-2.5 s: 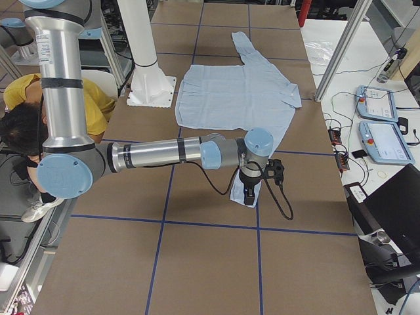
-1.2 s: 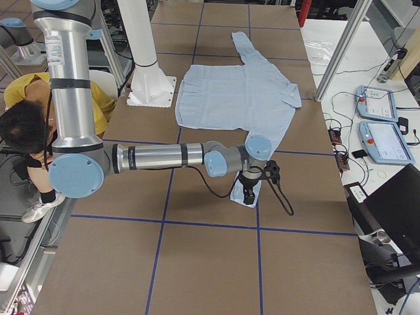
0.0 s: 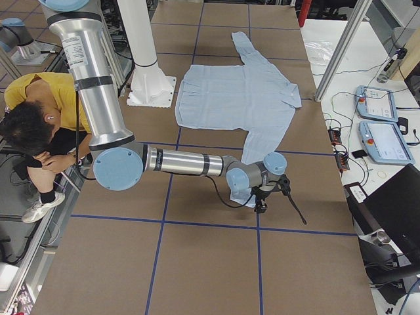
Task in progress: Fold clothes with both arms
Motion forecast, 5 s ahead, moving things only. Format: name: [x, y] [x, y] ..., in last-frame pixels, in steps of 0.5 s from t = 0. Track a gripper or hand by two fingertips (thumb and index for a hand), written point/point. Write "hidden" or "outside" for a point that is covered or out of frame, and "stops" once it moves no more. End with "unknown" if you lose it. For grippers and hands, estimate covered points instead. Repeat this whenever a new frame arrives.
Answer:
light blue shirt: [240, 102] [240, 102] [240, 102] [240, 102] [240, 102] [240, 100] [240, 99] [238, 96] stops
robot's left gripper: outside outside outside outside outside outside outside outside outside outside [244, 6]/[242, 9]
robot's right gripper: [252, 194]/[256, 210] [251, 197]/[254, 212] [251, 199]/[254, 210] [252, 203]/[252, 205] [254, 188]/[254, 189] [252, 152]/[252, 152] [256, 107]/[256, 107] [262, 75]/[262, 75] [255, 66]/[255, 66] [254, 67]/[254, 67] [253, 61]/[249, 69]

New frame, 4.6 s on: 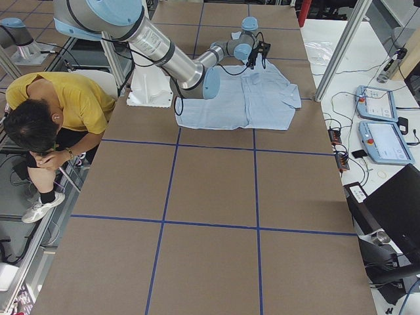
robot's left gripper: outside [244, 11]/[243, 14] [246, 21]/[245, 25] [243, 30]/[243, 33] [242, 32]/[241, 35] [241, 32]/[241, 35] [241, 34]/[241, 34] [249, 35]/[249, 36] [249, 61]/[249, 61] [253, 82]/[253, 82] [247, 91]/[247, 91]
robot's right gripper: [254, 66]/[253, 68] [254, 59]/[249, 70] [260, 67]/[254, 79] [261, 70]/[255, 82] [262, 71]/[256, 83] [262, 71]/[256, 83] [263, 72]/[257, 85] [272, 92]/[265, 106] [276, 119]/[272, 135] [274, 129]/[271, 146] [273, 132]/[269, 148]

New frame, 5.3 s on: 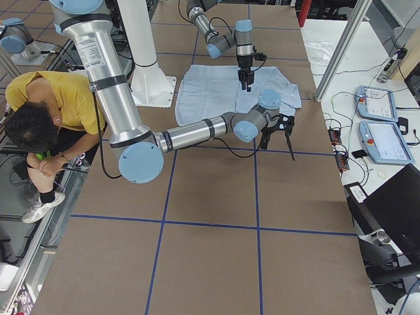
robot's left gripper: [244, 90]/[248, 92] [238, 80]/[245, 82] [229, 61]/[234, 61] [229, 58]/[234, 57] [230, 58]/[235, 57] [230, 58]/[235, 58] [230, 58]/[235, 58] [231, 58]/[236, 57] [231, 58]/[236, 57] [230, 57]/[235, 57] [212, 63]/[216, 65]
robot's right gripper: [268, 130]/[265, 147] [246, 116]/[241, 130] [212, 110]/[205, 121] [196, 116]/[187, 125] [189, 119]/[179, 126] [184, 120]/[175, 127] [183, 120]/[174, 128] [184, 122]/[176, 129] [182, 125]/[179, 128] [182, 124]/[182, 124] [182, 120]/[182, 120]

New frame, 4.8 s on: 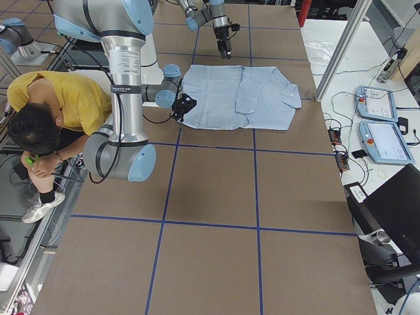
light blue shirt: [236, 98] [237, 97] [237, 97] [237, 97] [237, 97] [236, 96] [234, 93] [241, 94] [247, 95] [254, 96] [257, 96]
robot's left gripper: [222, 60]/[227, 61] [201, 63]/[204, 67] [191, 64]/[194, 69] [189, 67]/[191, 69] [191, 67]/[191, 67] [189, 62]/[189, 62] [185, 53]/[185, 53] [201, 46]/[201, 46] [226, 42]/[226, 42] [240, 47]/[240, 47] [257, 52]/[257, 52]
robot's right gripper: [182, 121]/[182, 121] [182, 118]/[182, 118] [181, 118]/[181, 118] [182, 118]/[181, 118] [183, 119]/[183, 119] [182, 114]/[182, 114] [178, 108]/[178, 108] [197, 102]/[197, 102] [226, 106]/[226, 106] [248, 113]/[248, 113] [263, 117]/[263, 117]

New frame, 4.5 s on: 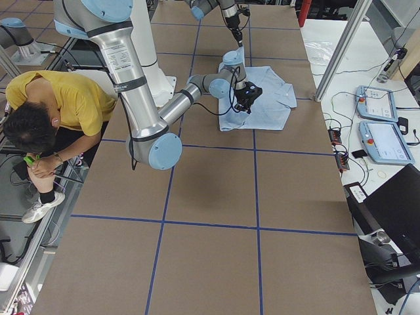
hand on the left: [33, 160]/[38, 166] [33, 160]/[37, 166] [34, 159]/[38, 165] [35, 158]/[39, 164] [36, 157]/[40, 163] [36, 157]/[41, 161] [37, 156]/[42, 160] [38, 156]/[45, 160] [41, 157]/[50, 162] stops
hand on the right: [38, 161]/[31, 169] [38, 161]/[31, 169] [39, 159]/[31, 167] [39, 158]/[31, 165] [40, 157]/[31, 162] [41, 155]/[32, 160] [43, 154]/[33, 158] [42, 149]/[33, 153] [39, 140]/[32, 144] [37, 134]/[31, 138] [38, 133]/[31, 138]
robot's left gripper: [240, 47]/[240, 47] [257, 52]/[257, 52] [266, 59]/[266, 59] [268, 63]/[268, 63] [268, 64]/[268, 64] [268, 64]/[269, 64] [270, 59]/[272, 61] stops
robot's right gripper: [249, 113]/[249, 113] [263, 117]/[263, 118] [271, 119]/[271, 119] [276, 122]/[276, 122] [276, 123]/[276, 123] [276, 123]/[275, 124] [271, 113]/[262, 122] [246, 116]/[235, 126] [240, 121]/[228, 130] [236, 124]/[230, 128] [231, 122]/[231, 122]

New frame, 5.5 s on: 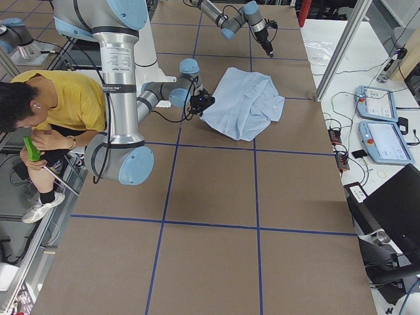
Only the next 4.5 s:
light blue shirt: [243, 104] [223, 108] [205, 113] [205, 113] [205, 113] [205, 113] [206, 112] [208, 111] [218, 104] [235, 94]
hand on the right: [38, 133]/[31, 138] [35, 138]/[26, 143] [32, 143]/[23, 148] [35, 143]/[26, 147] [37, 143]/[28, 148] [38, 144]/[30, 149] [39, 146]/[30, 151] [39, 147]/[31, 152] stops
robot's left gripper: [269, 56]/[271, 57] [258, 54]/[261, 55] [234, 61]/[240, 61] [216, 70]/[223, 73] [208, 76]/[214, 79] [209, 78]/[214, 81] [211, 79]/[215, 81] [220, 77]/[220, 77] [245, 67]/[245, 67] [273, 69]/[273, 69]
robot's right gripper: [202, 115]/[202, 116] [159, 106]/[158, 106] [177, 99]/[165, 104] [215, 98]/[201, 105] [225, 100]/[213, 108] [226, 101]/[213, 108] [226, 101]/[213, 108] [226, 101]/[213, 108] [226, 100]/[213, 108] [227, 96]/[214, 105]

